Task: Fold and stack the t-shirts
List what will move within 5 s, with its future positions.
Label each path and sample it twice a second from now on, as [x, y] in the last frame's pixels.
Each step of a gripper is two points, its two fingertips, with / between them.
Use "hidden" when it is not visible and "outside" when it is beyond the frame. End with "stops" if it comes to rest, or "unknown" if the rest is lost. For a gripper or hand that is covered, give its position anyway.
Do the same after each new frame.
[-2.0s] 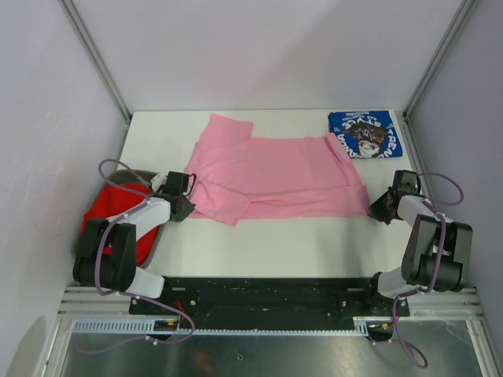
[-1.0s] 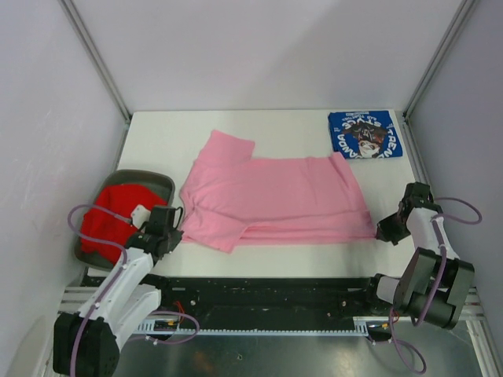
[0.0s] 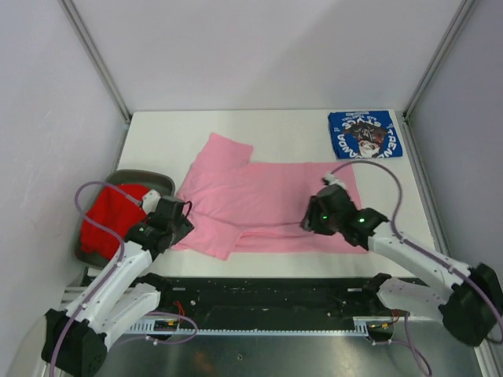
robot's left gripper: [177, 234]/[188, 225] [174, 237]/[184, 230] [176, 237]/[183, 232] [175, 241]/[183, 234] [175, 241]/[183, 235] [178, 239]/[182, 236] [181, 236]/[181, 236] [183, 226]/[183, 226] [191, 205]/[191, 205] [197, 194]/[197, 194] [199, 191]/[202, 189]
robot's right gripper: [302, 224]/[312, 226] [244, 243]/[252, 239] [228, 251]/[235, 246] [221, 259]/[227, 253] [222, 260]/[226, 256] [226, 252]/[226, 252] [226, 248]/[226, 248] [227, 241]/[227, 241] [224, 205]/[224, 205] [230, 198]/[230, 198] [241, 199]/[242, 198]

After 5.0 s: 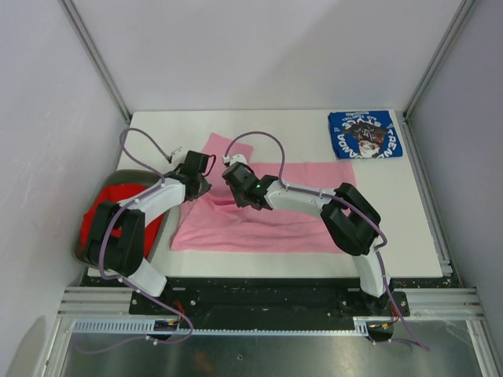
robot's left gripper: [198, 191]/[203, 188] [195, 180]/[206, 172] [197, 176]/[206, 169] [194, 175]/[204, 169] [195, 175]/[204, 169] [195, 175]/[203, 169] [195, 170]/[205, 163] [201, 139]/[212, 133] [203, 142]/[213, 136] [206, 144]/[214, 139] [213, 144]/[215, 143]
robot's right gripper: [242, 198]/[243, 198] [248, 190]/[254, 189] [233, 199]/[241, 196] [233, 200]/[241, 196] [239, 199]/[241, 198] [248, 199]/[248, 199] [250, 201]/[253, 199] [268, 174]/[274, 173] [291, 178]/[297, 178] [302, 174]/[308, 174] [315, 166]/[321, 168]

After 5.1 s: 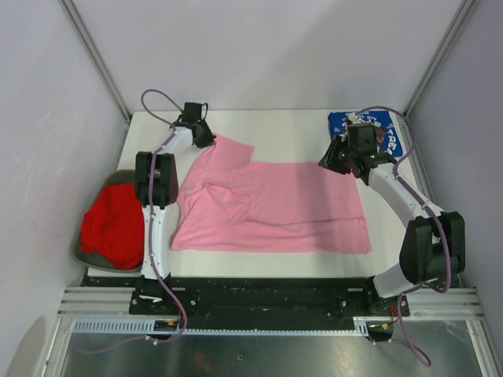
pink t-shirt: [265, 204] [265, 204] [265, 204] [265, 204] [265, 204] [265, 204] [265, 202] [267, 201] [267, 202] [269, 212] [271, 216]
robot's left gripper: [214, 144]/[214, 144] [215, 144]/[215, 144] [212, 144]/[212, 144] [211, 144]/[211, 144] [211, 144]/[211, 144] [211, 144]/[211, 144] [209, 135]/[209, 135] [208, 129]/[208, 129] [206, 137]/[206, 137] [197, 174]/[197, 174] [191, 178]/[191, 178]
robot's right gripper: [320, 164]/[325, 166] [347, 164]/[351, 167] [350, 155]/[353, 158] [352, 159]/[355, 161] [349, 158]/[352, 160] [350, 160]/[350, 160] [351, 161]/[351, 161] [357, 156]/[357, 156] [358, 165]/[358, 165] [363, 186]/[363, 186] [369, 196]/[369, 196]

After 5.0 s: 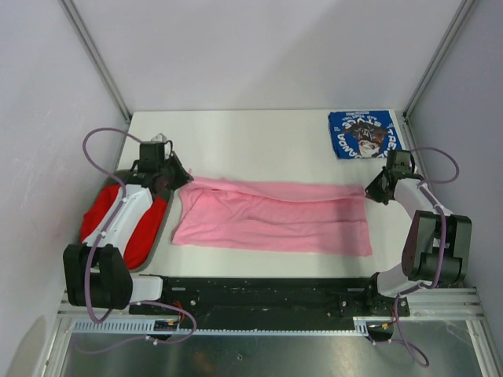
robot's left gripper: [191, 178]/[191, 178] [190, 162]/[190, 162] [191, 199]/[191, 199] [183, 192]/[183, 192] [184, 202]/[184, 202] [185, 206]/[185, 206] [187, 213]/[187, 213] [190, 220]/[190, 220] [193, 232]/[193, 232] [194, 229]/[194, 229] [194, 234]/[194, 234]
robot's right gripper: [369, 196]/[369, 196] [367, 195]/[367, 195] [366, 214]/[366, 214] [370, 212]/[370, 212] [371, 214]/[371, 214] [372, 215]/[372, 215] [370, 219]/[373, 221] [356, 209]/[359, 212] [294, 200]/[298, 201] [246, 195]/[251, 194] [219, 205]/[226, 202]

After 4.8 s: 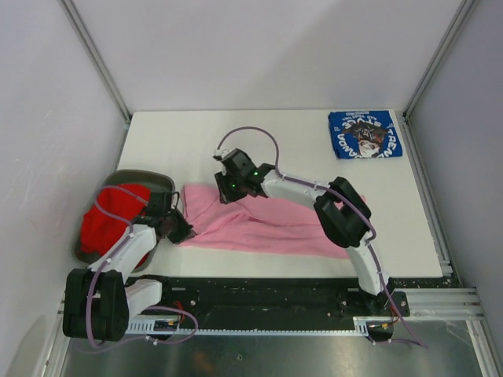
robot's left gripper: [194, 234]/[194, 234] [194, 234]/[194, 234] [194, 234]/[194, 234] [194, 234]/[194, 234] [194, 234]/[194, 234] [193, 234]/[193, 234] [191, 229]/[195, 225] [193, 224]/[197, 222] [195, 223]/[197, 221] [191, 233]/[192, 232] [190, 227]/[194, 224]
robot's right gripper: [222, 201]/[229, 198] [225, 203]/[231, 200] [225, 202]/[232, 199] [231, 203]/[232, 203] [238, 201]/[238, 201] [247, 219]/[247, 219] [246, 219]/[246, 219] [250, 223]/[255, 222] [246, 208]/[249, 207] [242, 217]/[244, 216] [244, 217]/[246, 217]

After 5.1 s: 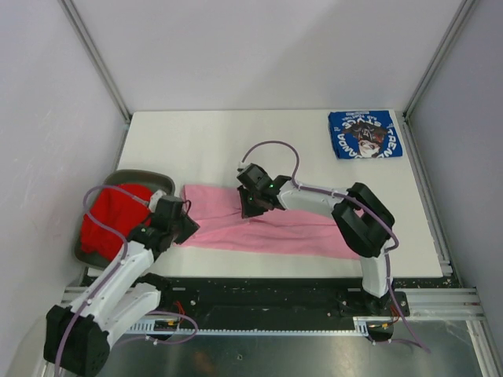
pink t-shirt: [273, 221] [273, 221] [273, 221] [278, 220] [289, 213] [283, 193] [268, 185] stops
robot's left gripper: [191, 231]/[197, 226] [192, 246]/[200, 232] [192, 247]/[199, 233] [196, 237]/[203, 225] [209, 204]/[218, 197] [209, 155]/[218, 150] [208, 134]/[222, 126] [194, 143]/[207, 135] [243, 230]/[255, 225] [262, 248]/[273, 242] [278, 255]/[285, 252]
robot's right gripper: [244, 216]/[245, 216] [246, 199]/[248, 198] [259, 206]/[261, 206] [268, 202]/[269, 202] [293, 196]/[295, 196] [309, 191]/[310, 191] [312, 206]/[314, 206] [324, 213]/[327, 214] [339, 217]/[345, 220] stops

